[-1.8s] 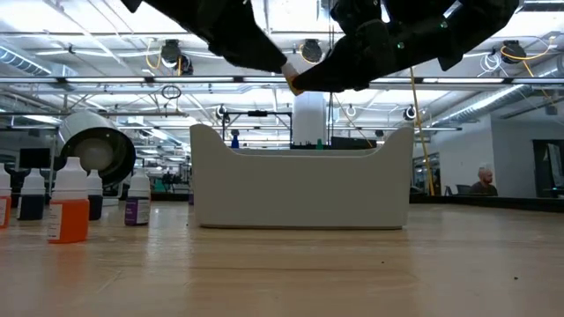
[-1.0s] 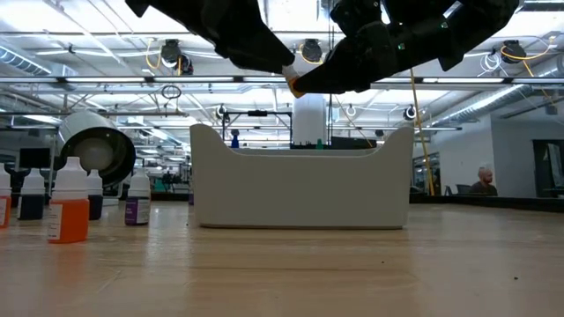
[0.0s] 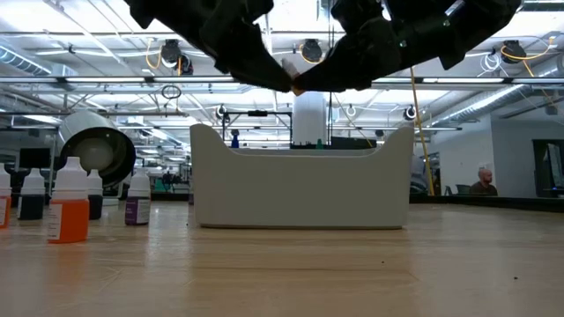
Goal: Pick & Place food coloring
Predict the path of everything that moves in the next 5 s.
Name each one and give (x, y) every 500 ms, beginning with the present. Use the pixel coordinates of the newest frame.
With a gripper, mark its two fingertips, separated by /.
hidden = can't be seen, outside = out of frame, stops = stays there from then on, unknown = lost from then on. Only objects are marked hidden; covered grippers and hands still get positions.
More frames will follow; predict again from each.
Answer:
yellow food coloring bottle: (293, 77) (293, 82) (294, 83) (294, 84) (277, 88) (237, 108) hidden hidden hidden hidden hidden
robot's left gripper: (295, 85)/(296, 81) (298, 80)/(299, 75) (299, 78)/(300, 74) (299, 77)/(299, 75) (284, 70)/(284, 68) (247, 102)/(244, 98) (265, 150)/(263, 148) (276, 186)/(274, 186) (277, 185)/(275, 184) (279, 185)/(275, 184) (260, 92)/(253, 82)
robot's right gripper: (292, 85)/(291, 86) (293, 89)/(293, 90) (294, 90)/(293, 91) (294, 91)/(293, 92) (298, 89)/(296, 93) (308, 56)/(306, 62) (309, 53)/(307, 60) (312, 61)/(310, 67) stops

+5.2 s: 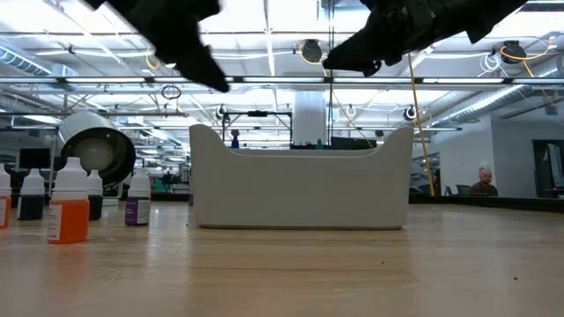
robot's left gripper: (233, 89)/(229, 80) (180, 75)/(173, 62) (159, 86)/(144, 70) (162, 141)/(152, 134) (159, 163)/(147, 160) (154, 173)/(148, 170) (154, 193)/(150, 193) (154, 194)/(149, 193) (151, 194)/(148, 194) (152, 194)/(148, 193) (184, 127)/(179, 124)
robot's right gripper: (326, 58)/(324, 64) (337, 30)/(334, 36) (342, 48)/(338, 53) (340, 52)/(338, 56) (371, 57)/(369, 61) (394, 61)/(393, 65) stops

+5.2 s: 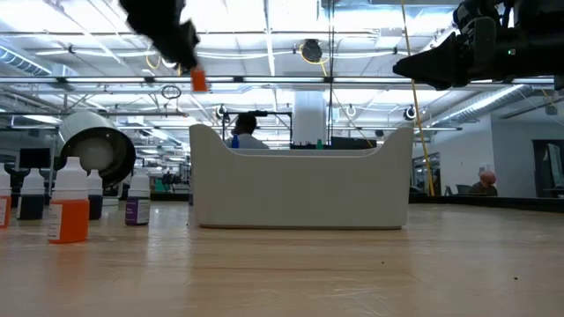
orange food coloring bottle: (197, 73) (227, 93) (248, 127) (269, 161) (277, 177) hidden hidden hidden hidden hidden hidden
robot's left gripper: (207, 72)/(203, 67) (241, 94)/(232, 88) (265, 133)/(257, 129) (284, 177)/(278, 176) (289, 175)/(283, 175) (284, 186)/(277, 186) (279, 187)/(273, 186) (278, 187)/(272, 185) (281, 187)/(268, 184) (283, 145)/(267, 134) (196, 129)/(181, 125)

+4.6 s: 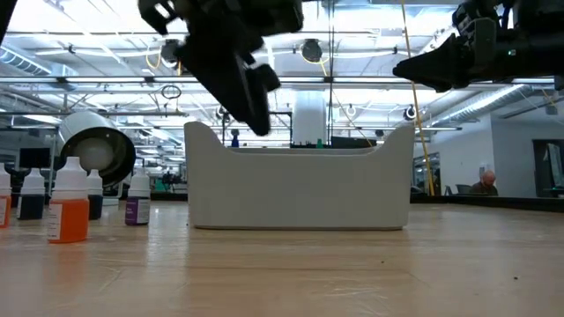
purple food coloring bottle: (138, 199) (138, 199) (147, 205) (155, 211) (161, 214) (161, 214) (161, 206) (168, 156) (246, 80) (304, 93) (305, 98)
robot's left gripper: (272, 134)/(255, 121) (183, 143)/(165, 139) (164, 182)/(141, 180) (182, 179)/(155, 179) (176, 202)/(138, 207) (180, 221)/(142, 231) (167, 225)/(156, 227) (153, 165)/(144, 165) (257, 81)/(254, 81) (301, 107)/(300, 108) (304, 105)/(303, 106)
robot's right gripper: (394, 67)/(393, 71) (394, 67)/(393, 71) (394, 67)/(393, 71) (394, 67)/(393, 71) (394, 66)/(393, 71) (394, 66)/(393, 70) (394, 66)/(393, 70) (394, 66)/(393, 70) (387, 74)/(385, 78) (336, 82)/(332, 83) (313, 93)/(313, 93)

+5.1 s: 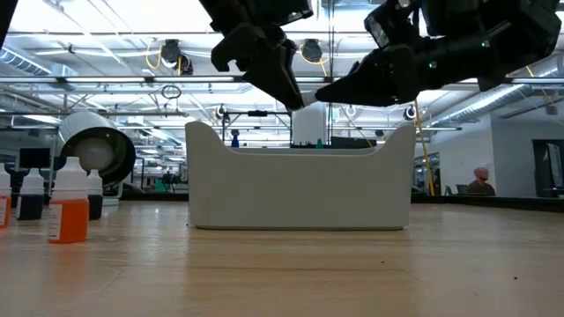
purple food coloring bottle: (305, 99) (306, 96) (309, 92) (309, 90) (311, 88) (310, 88) (309, 88) (310, 91) (321, 98) (338, 107) (345, 126)
robot's left gripper: (304, 105)/(303, 106) (305, 105)/(303, 105) (314, 97)/(312, 97) (314, 96)/(312, 96) (316, 94)/(314, 94) (315, 95)/(313, 95) (314, 96)/(312, 96) (311, 70)/(308, 66) (302, 42)/(297, 34) (287, 8)/(280, 1) (232, 3)/(230, 0)
robot's right gripper: (313, 96)/(312, 97) (314, 93)/(310, 94) (312, 95)/(310, 96) (312, 91)/(310, 92) (313, 85)/(309, 87) (312, 83)/(309, 85) (310, 81)/(309, 81) (313, 77)/(311, 78) (321, 83)/(318, 84) (353, 99)/(351, 101) (333, 132)/(331, 132)

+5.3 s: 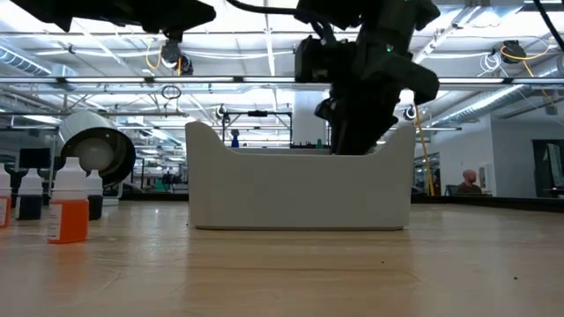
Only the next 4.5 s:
white plastic bin: (300, 183) (300, 183) (301, 183) (306, 183) (310, 183) stops
robot's left gripper: (219, 13)/(218, 11) (218, 15)/(217, 13) (218, 15)/(217, 13) (218, 16)/(217, 14) (211, 40)/(209, 38) (155, 102)/(150, 99) (116, 152)/(92, 145) (105, 177)/(87, 175) (109, 200)/(91, 203) (105, 189)/(81, 189)
robot's right gripper: (336, 172)/(334, 172) (345, 178)/(342, 178) (345, 189)/(343, 189) (343, 188)/(338, 187) (347, 94)/(342, 100) (371, 69)/(367, 75) (386, 57)/(381, 62) (402, 49)/(396, 56) stops

